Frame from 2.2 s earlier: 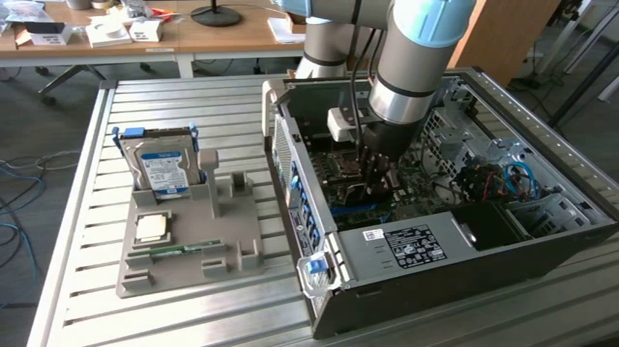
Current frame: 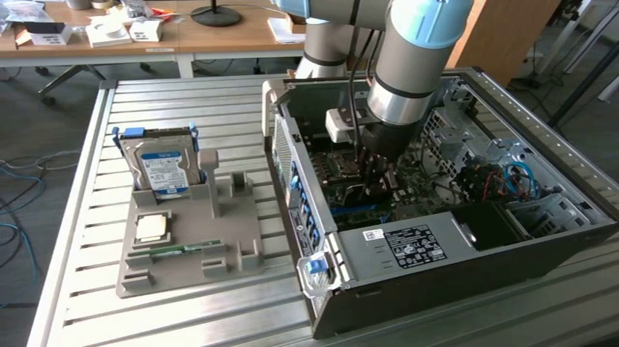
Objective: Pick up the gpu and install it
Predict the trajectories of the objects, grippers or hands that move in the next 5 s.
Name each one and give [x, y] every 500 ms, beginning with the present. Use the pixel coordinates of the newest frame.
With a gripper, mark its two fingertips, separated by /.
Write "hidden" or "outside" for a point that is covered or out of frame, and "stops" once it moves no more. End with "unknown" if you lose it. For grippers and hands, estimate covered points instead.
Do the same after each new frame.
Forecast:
black robot gripper: [366, 188]/[368, 192] [366, 188]/[368, 192] [366, 188]/[368, 192] [364, 186]/[369, 194] [364, 184]/[370, 194] [364, 183]/[370, 192] [365, 181]/[371, 190] [365, 179]/[371, 189] [366, 177]/[371, 187] [367, 173]/[373, 182] [368, 168]/[374, 176]

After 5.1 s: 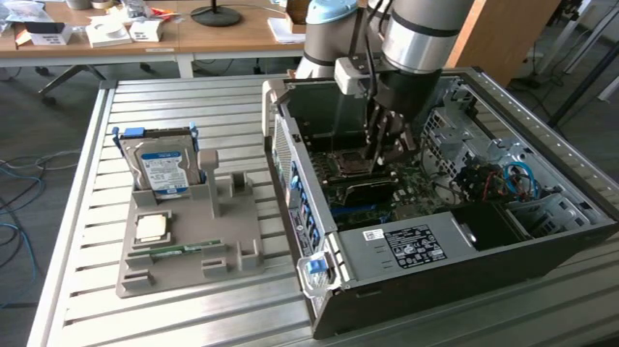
black robot gripper: [368, 167]/[374, 175] [369, 164]/[375, 173] [370, 162]/[375, 170] [370, 159]/[376, 168] [370, 157]/[377, 167] [369, 155]/[378, 169] [366, 150]/[381, 174] [366, 151]/[380, 173] [369, 156]/[377, 168] [371, 161]/[373, 164] [371, 161]/[373, 164]

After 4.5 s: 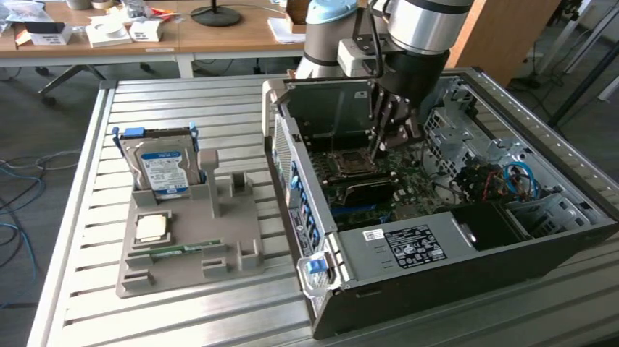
black robot gripper: [371, 161]/[373, 164] [371, 161]/[373, 164] [370, 162]/[372, 165] [369, 164]/[371, 167] [369, 165]/[371, 168] [368, 168]/[370, 171] [367, 171]/[368, 173] [365, 172]/[367, 175] [363, 174]/[365, 177] [360, 175]/[362, 178] [356, 177]/[358, 180]

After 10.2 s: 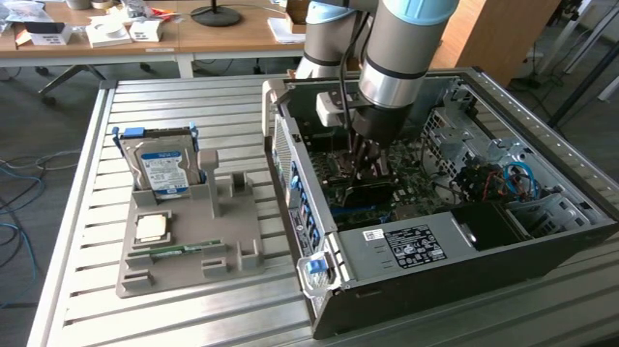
black robot gripper: [350, 186]/[352, 189] [350, 187]/[352, 189] [350, 187]/[352, 190] [349, 187]/[351, 190] [349, 188]/[351, 191] [349, 188]/[351, 191] [349, 188]/[351, 191] [350, 186]/[352, 189] [352, 181]/[354, 184] [353, 176]/[355, 179] [355, 170]/[357, 173]

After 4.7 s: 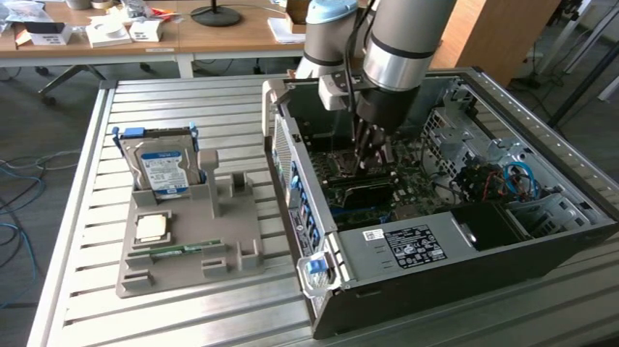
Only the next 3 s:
black robot gripper: [354, 174]/[356, 177] [356, 167]/[358, 169] [359, 159]/[361, 162] [361, 151]/[363, 154] [363, 144]/[365, 147] [366, 143]/[368, 146] [368, 142]/[369, 145]

